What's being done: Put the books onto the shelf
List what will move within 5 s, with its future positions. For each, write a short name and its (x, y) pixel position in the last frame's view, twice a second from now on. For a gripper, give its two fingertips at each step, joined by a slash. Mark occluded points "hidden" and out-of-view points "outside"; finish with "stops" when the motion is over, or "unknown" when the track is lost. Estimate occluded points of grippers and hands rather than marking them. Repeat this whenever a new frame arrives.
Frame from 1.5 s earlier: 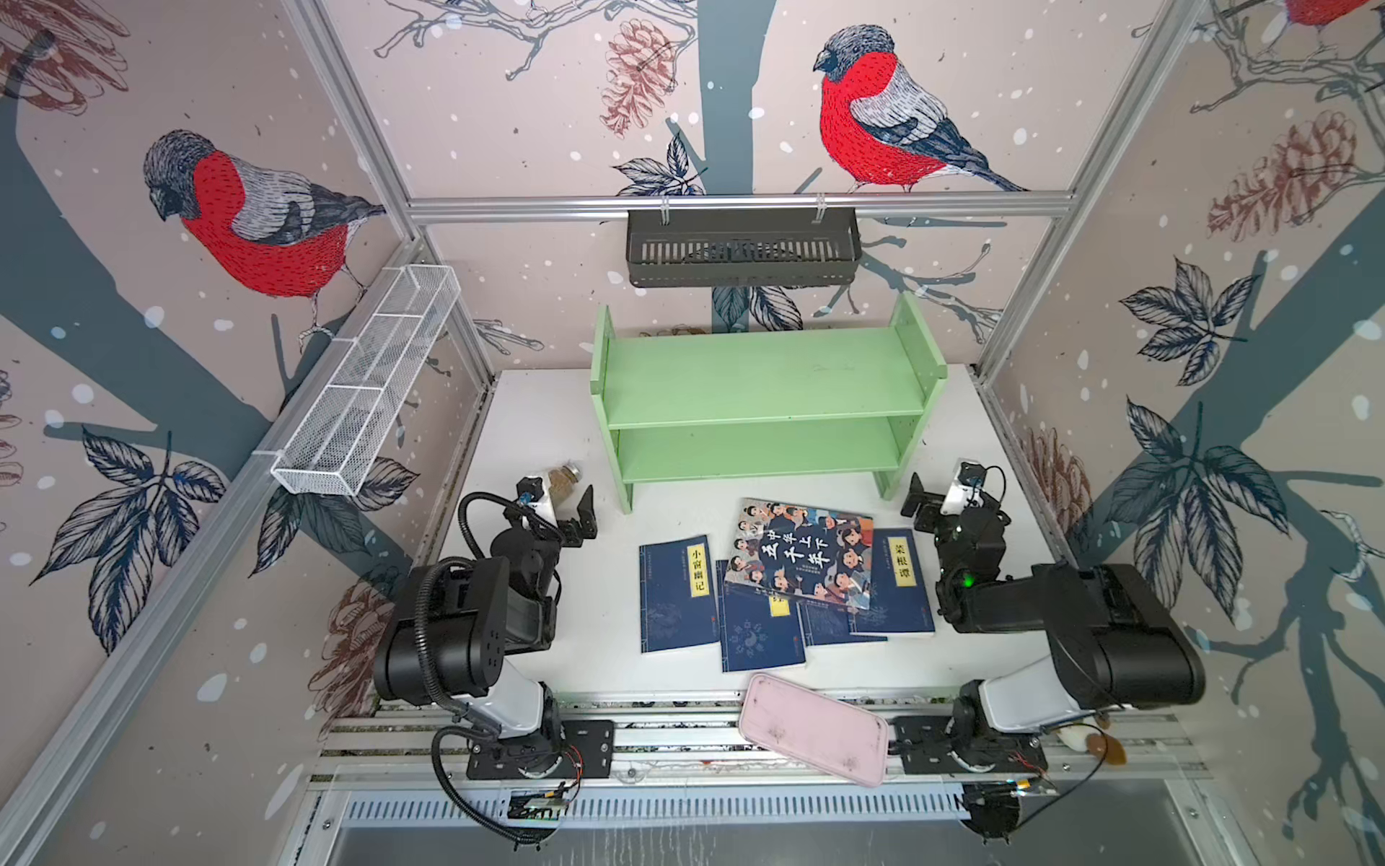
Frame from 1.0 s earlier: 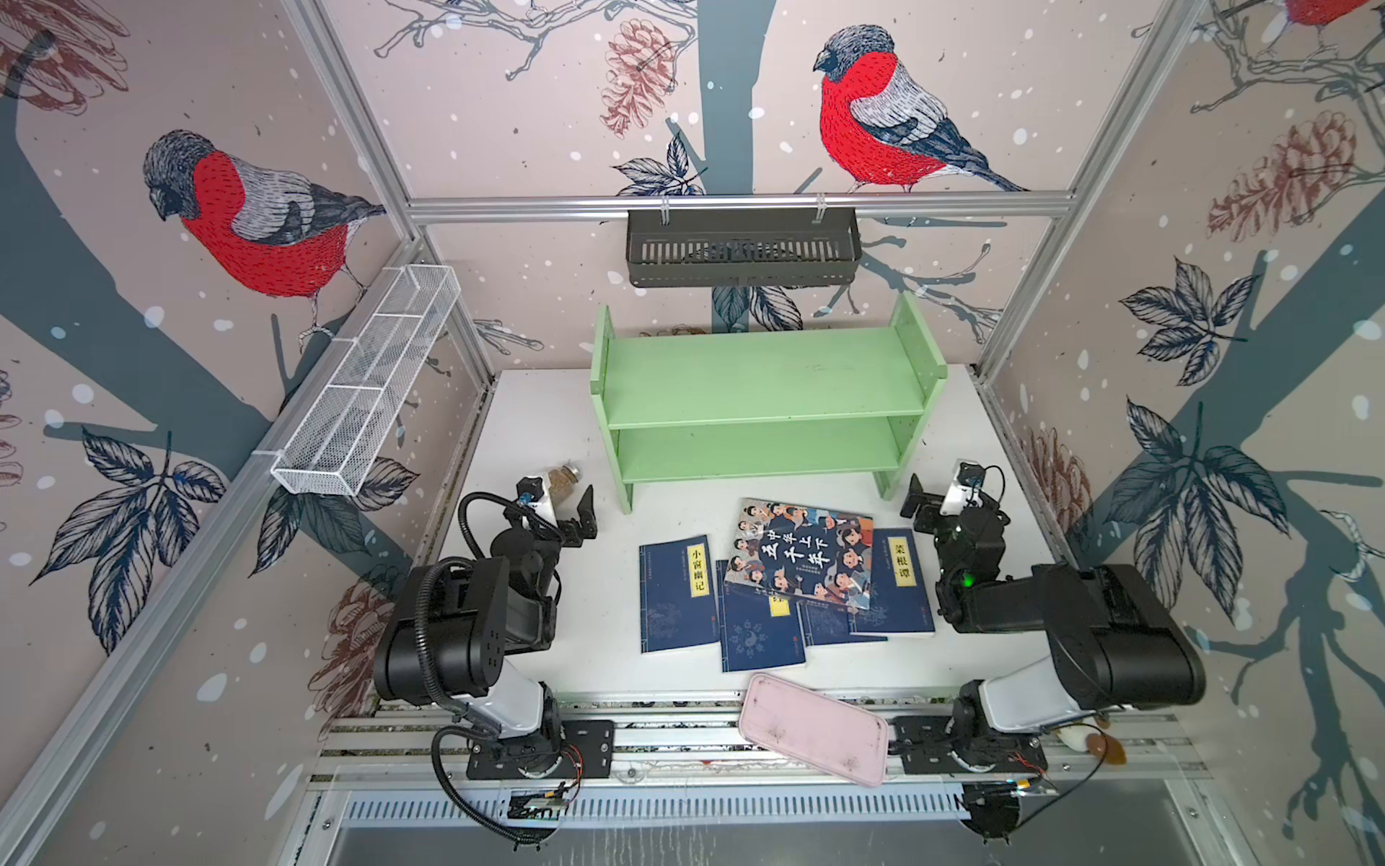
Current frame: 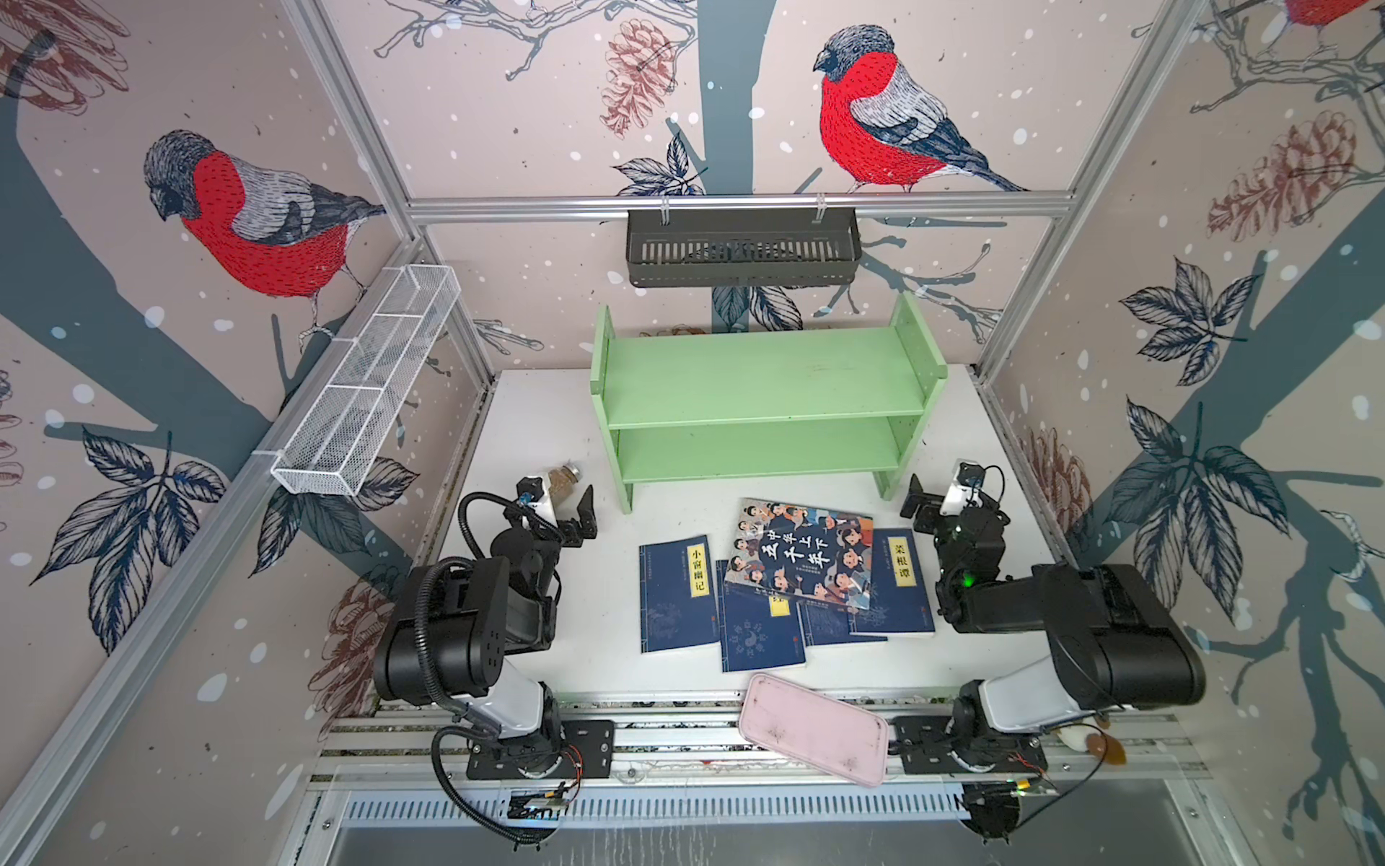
robot's left gripper: (540, 487)/(591, 488) (540, 487)/(591, 488) (540, 487)/(591, 488) (540, 486)/(591, 488) (547, 480)/(597, 486) (554, 459)/(603, 469) (583, 478)/(625, 496) (650, 515)/(680, 549) (712, 540)/(740, 578) (721, 540)/(758, 573) (721, 546)/(760, 571)
robot's right gripper: (915, 478)/(970, 487) (915, 478)/(970, 487) (915, 478)/(970, 487) (915, 478)/(970, 487) (927, 460)/(983, 472) (922, 467)/(977, 488) (869, 509)/(915, 521) (846, 550)/(887, 566) (855, 556)/(893, 578) (858, 557)/(890, 582) (849, 560)/(881, 583)

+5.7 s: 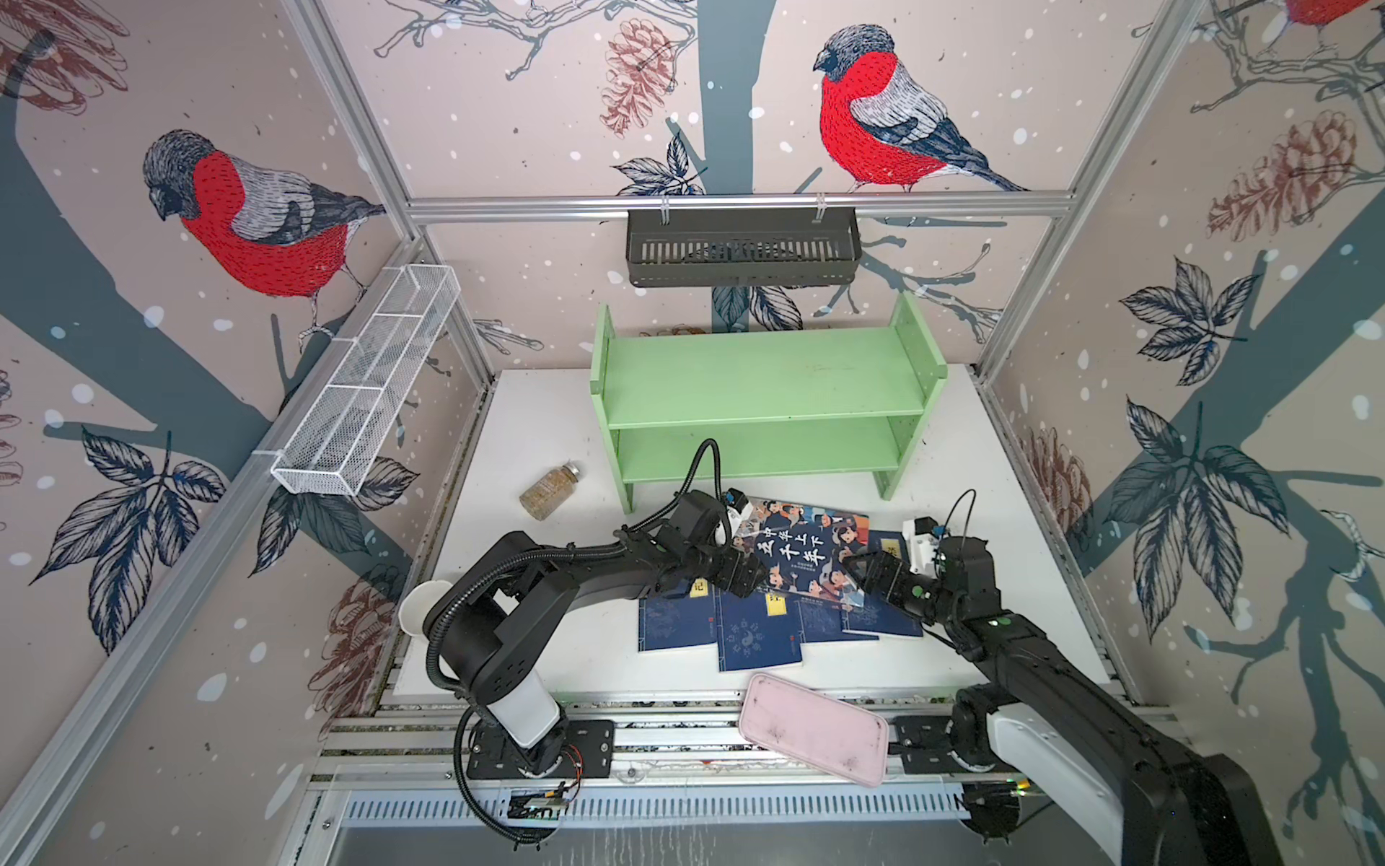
colorful illustrated book: (799, 550) (805, 551) (816, 554) (829, 559) (826, 547) (823, 532) (813, 518) (779, 506) (755, 489) (741, 475) (724, 466)
robot's left gripper: (729, 552)/(768, 573) (737, 558)/(773, 579) (748, 557)/(782, 579) (754, 558)/(785, 581) (764, 533)/(794, 566) (760, 505)/(780, 555) (730, 464)/(752, 520) (718, 457)/(745, 509) (708, 450)/(737, 500) (699, 449)/(730, 496) (691, 443)/(722, 488)
robot's right gripper: (845, 566)/(874, 585) (843, 570)/(870, 587) (845, 576)/(864, 593) (853, 582)/(860, 593) (857, 576)/(861, 582) (862, 558)/(863, 563) (855, 544)/(856, 549) (818, 524)/(820, 529) (793, 512)/(794, 517) (781, 497)/(781, 502) (761, 486)/(761, 491)

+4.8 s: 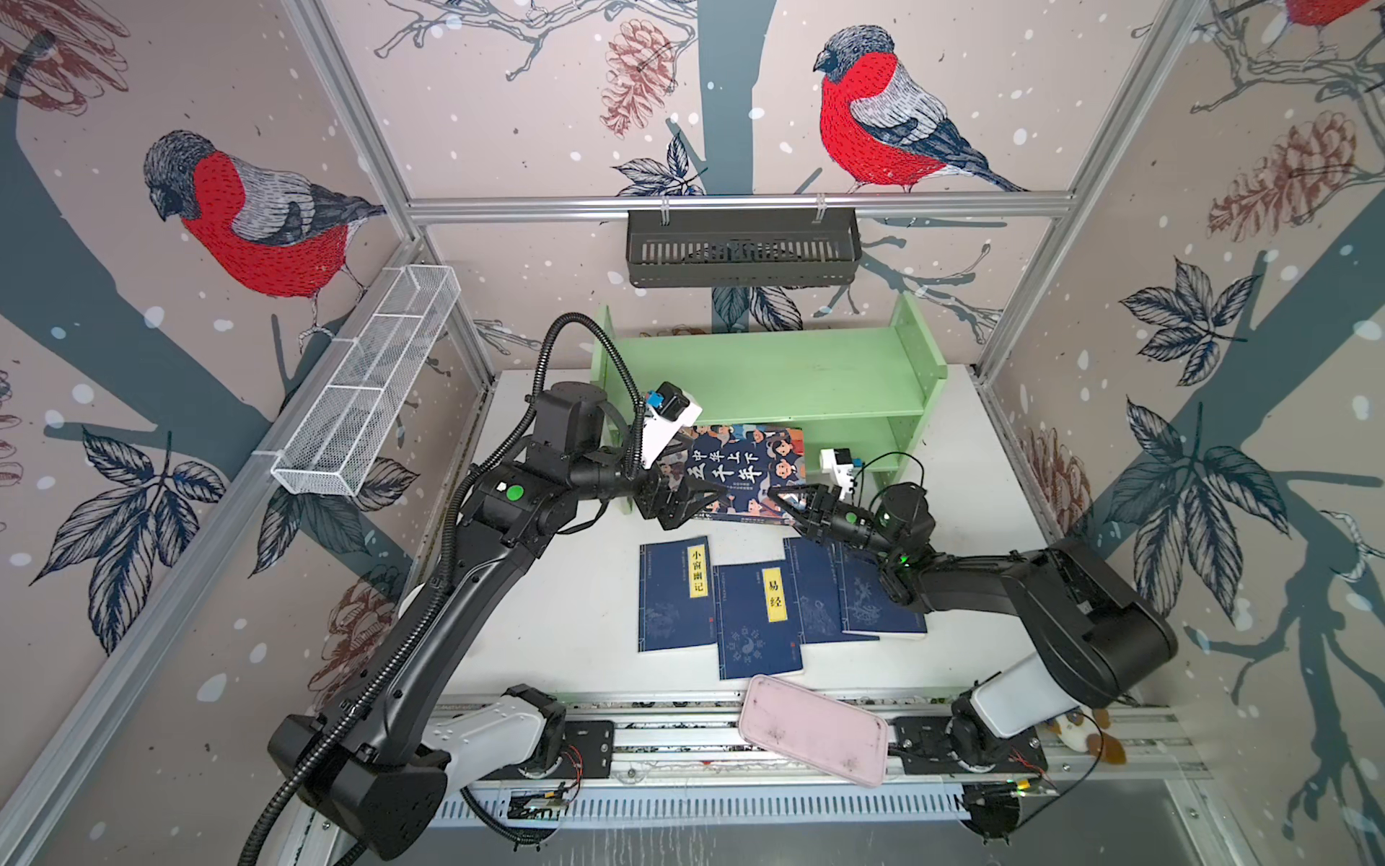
colorful illustrated book: (729, 470) (716, 461) (708, 452) stops
robot's left gripper: (693, 443)/(724, 489) (689, 444)/(720, 489) (685, 444)/(717, 488) (685, 444)/(717, 488) (682, 443)/(714, 486) (683, 444)/(714, 486) (682, 444)/(714, 487) (660, 446)/(698, 491) (623, 499)/(656, 525) (625, 518)/(654, 532) (668, 538)/(687, 556)
robot's right gripper: (768, 491)/(768, 497) (753, 481)/(753, 487) (743, 471)/(744, 477) (740, 471)/(741, 477) (736, 459)/(737, 467) (736, 450)/(739, 467) (744, 456)/(751, 475) (740, 464)/(746, 476) (733, 459)/(739, 472) stops

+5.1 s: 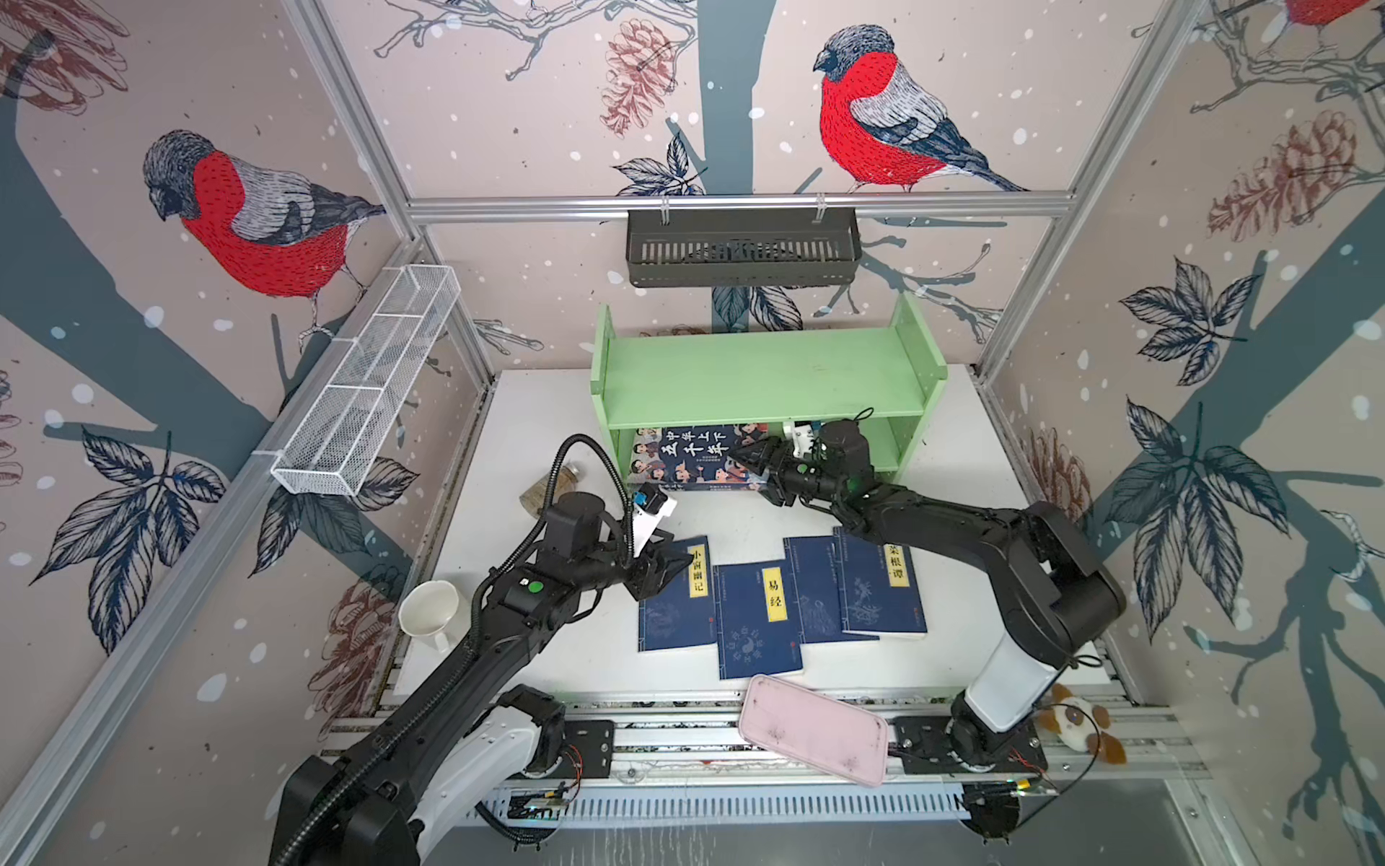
robot's left gripper: (675, 539)/(693, 559) (698, 559)/(712, 584) (706, 541)/(720, 568) (704, 522)/(719, 550) (677, 488)/(697, 518) (620, 466)/(649, 483) (586, 480)/(615, 488) (597, 490)/(634, 502) (611, 503)/(645, 515) (657, 507)/(687, 530) (674, 502)/(703, 524)
robot's right gripper: (731, 453)/(742, 474) (736, 461)/(750, 482) (744, 465)/(759, 486) (751, 482)/(764, 502) (748, 480)/(757, 494) (743, 476)/(748, 485) (741, 469)/(748, 484) (752, 477)/(764, 493) (758, 494)/(770, 505) (801, 527)/(826, 539) (839, 536)/(857, 548)

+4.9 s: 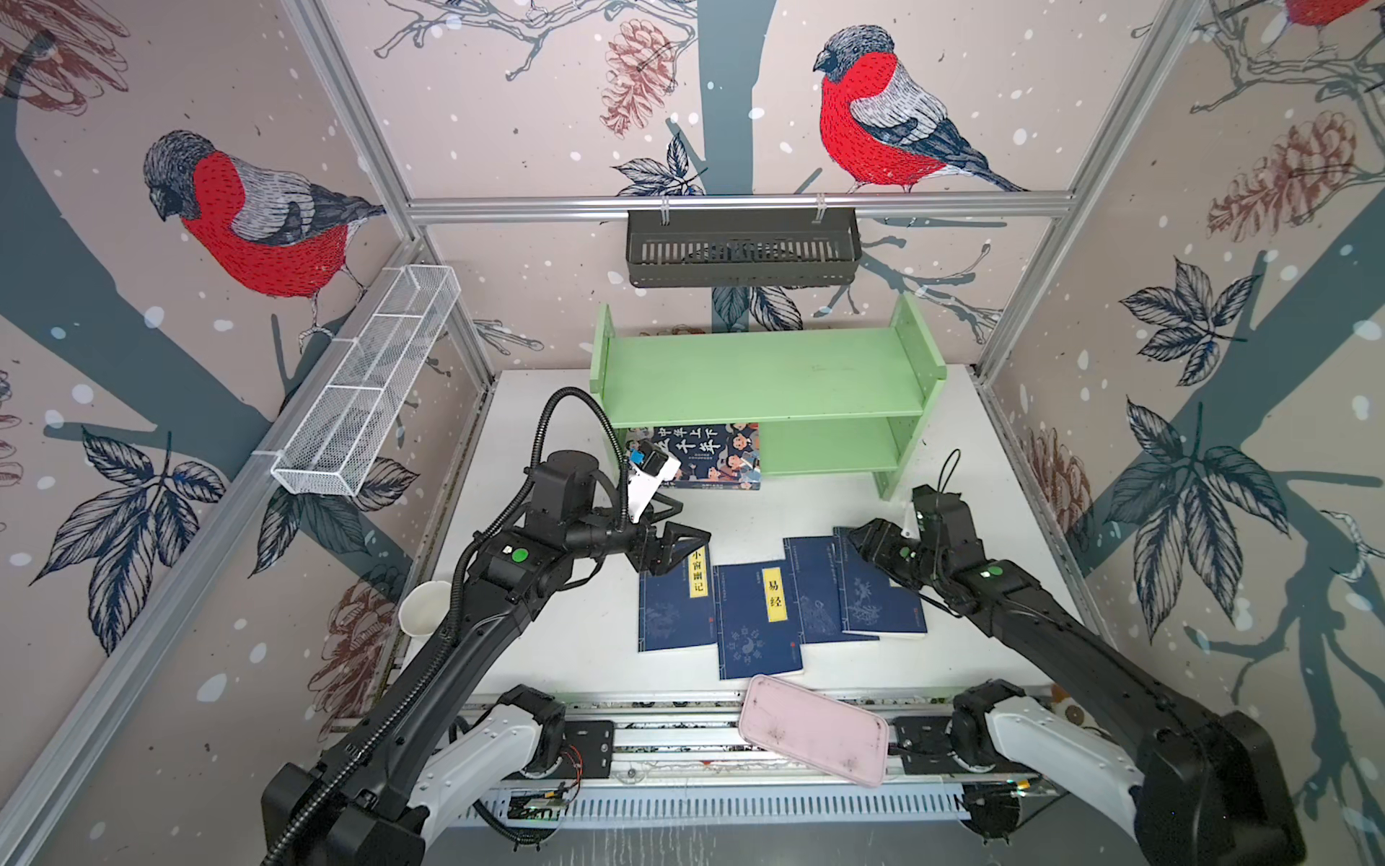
robot's left gripper: (682, 507)/(708, 535) (611, 498)/(643, 504) (585, 496)/(625, 504) (585, 490)/(624, 503) (588, 483)/(625, 497) (590, 480)/(625, 493) (589, 482)/(623, 492) (589, 479)/(624, 489) stops
robot's right gripper: (849, 536)/(871, 551) (796, 531)/(810, 536) (774, 511)/(783, 517) (755, 505)/(762, 510) (748, 497)/(753, 502) (748, 489)/(753, 494) stops

